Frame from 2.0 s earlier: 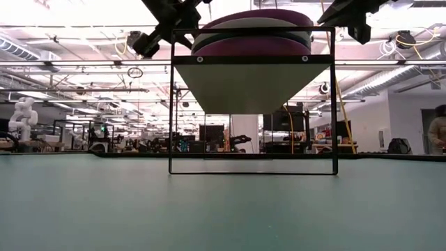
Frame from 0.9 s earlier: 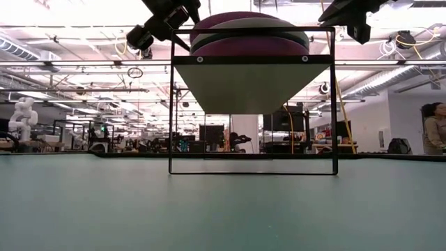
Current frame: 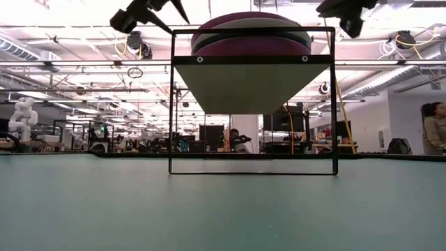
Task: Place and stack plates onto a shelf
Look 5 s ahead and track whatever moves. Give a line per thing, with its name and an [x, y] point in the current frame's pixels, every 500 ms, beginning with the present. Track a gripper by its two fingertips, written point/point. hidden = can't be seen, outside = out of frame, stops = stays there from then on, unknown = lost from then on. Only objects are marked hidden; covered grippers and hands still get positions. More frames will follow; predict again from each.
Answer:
robot's left gripper: [177, 35]/[189, 22] [175, 13]/[177, 11] outside outside outside [150, 14]/[150, 14] outside outside [143, 40]/[143, 40] [135, 64]/[135, 64] [133, 66]/[133, 66]
robot's right gripper: [318, 13]/[318, 17] [311, 2]/[311, 6] [310, 1]/[310, 1] outside [306, 2]/[306, 2] [303, 24]/[303, 24] outside [337, 12]/[337, 12] [335, 38]/[335, 38] [333, 66]/[333, 66] [330, 78]/[330, 78]

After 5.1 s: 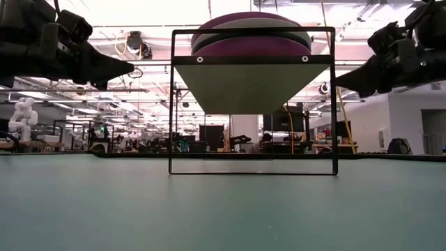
robot's left gripper: [133, 66]/[133, 66] [133, 66]/[133, 66] [133, 66]/[133, 66] [133, 63]/[133, 63] [127, 52]/[127, 52] [118, 67]/[117, 67] [105, 61]/[104, 61] [101, 57]/[101, 57] stops
robot's right gripper: [332, 83]/[332, 83] [341, 76]/[341, 76] [352, 62]/[352, 62] [352, 70]/[352, 70] [350, 58]/[350, 58] stops

